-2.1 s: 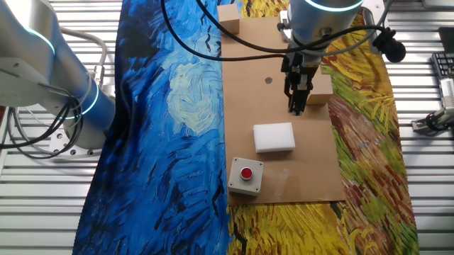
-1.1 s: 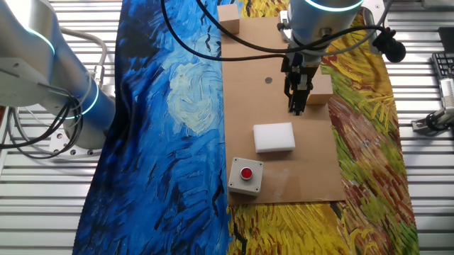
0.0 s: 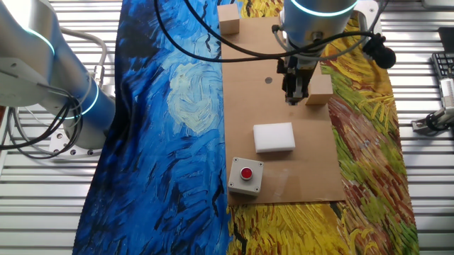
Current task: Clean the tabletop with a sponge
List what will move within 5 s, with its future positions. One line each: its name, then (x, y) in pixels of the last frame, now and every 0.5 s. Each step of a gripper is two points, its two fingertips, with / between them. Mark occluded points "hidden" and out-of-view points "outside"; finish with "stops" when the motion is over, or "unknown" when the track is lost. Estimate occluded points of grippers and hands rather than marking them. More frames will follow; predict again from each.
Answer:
gripper: (289, 85)/(290, 102) (288, 93)/(288, 93) (289, 93)/(289, 93) (289, 93)/(289, 93) (289, 93)/(289, 93) (289, 99)/(289, 99) (284, 112)/(284, 112) (280, 117)/(280, 117) (279, 121)/(279, 121) (280, 126)/(280, 126) (281, 130)/(281, 130)

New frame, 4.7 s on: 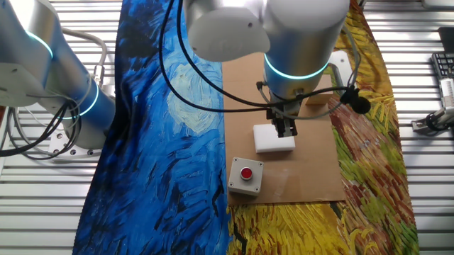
gripper: (279, 128)/(279, 128) (281, 130)/(281, 130) (283, 132)/(283, 132) (282, 133)/(282, 133) (281, 134)/(281, 134) (280, 134)/(280, 134) (280, 133)/(280, 135) (279, 129)/(281, 140) (277, 119)/(283, 149) stops

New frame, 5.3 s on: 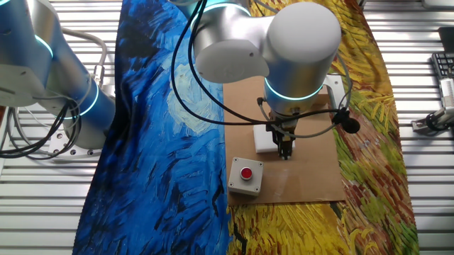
gripper: (277, 119)/(283, 153) (277, 122)/(282, 152) (277, 123)/(282, 151) (277, 124)/(282, 151) (277, 125)/(282, 151) (277, 124)/(282, 151) (278, 128)/(281, 148) (278, 130)/(280, 147) (279, 135)/(280, 140) stops

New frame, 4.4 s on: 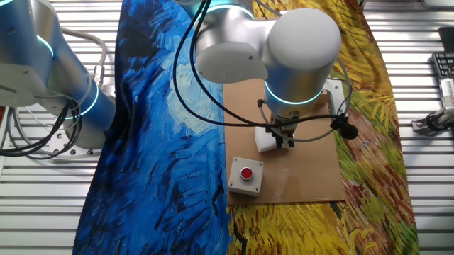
white sponge: (274, 137) (274, 136) (275, 135) (275, 133) (277, 131) (278, 129) (278, 127) (279, 125) (279, 123) (279, 121) (280, 118)
gripper: (279, 136)/(280, 140) (280, 136)/(280, 139) (280, 135)/(281, 139) (281, 134)/(282, 137) (283, 129)/(284, 133) (284, 128)/(284, 132) (284, 128)/(285, 131) (284, 125)/(285, 129) (284, 123)/(285, 127) (285, 121)/(285, 125) (285, 116)/(285, 120)

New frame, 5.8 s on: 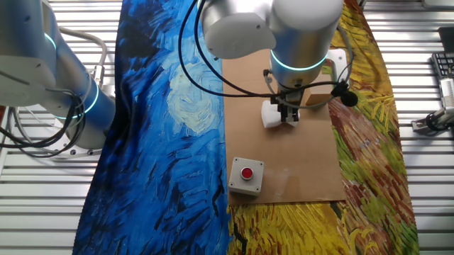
white sponge: (280, 113) (280, 110) (281, 107) (281, 104) stops
gripper: (286, 113)/(286, 117) (286, 111)/(286, 114) (286, 107)/(286, 111) (286, 103)/(286, 106) (287, 100)/(287, 104) (288, 100)/(288, 103) (288, 100)/(288, 103) (288, 100)/(288, 103) (288, 100)/(288, 103) (287, 99)/(288, 105) (287, 93)/(288, 110)

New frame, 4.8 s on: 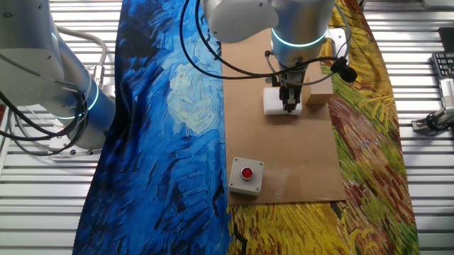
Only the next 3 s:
gripper: (287, 97)/(288, 107) (287, 90)/(289, 112) (287, 84)/(290, 115) (287, 75)/(290, 107) stops

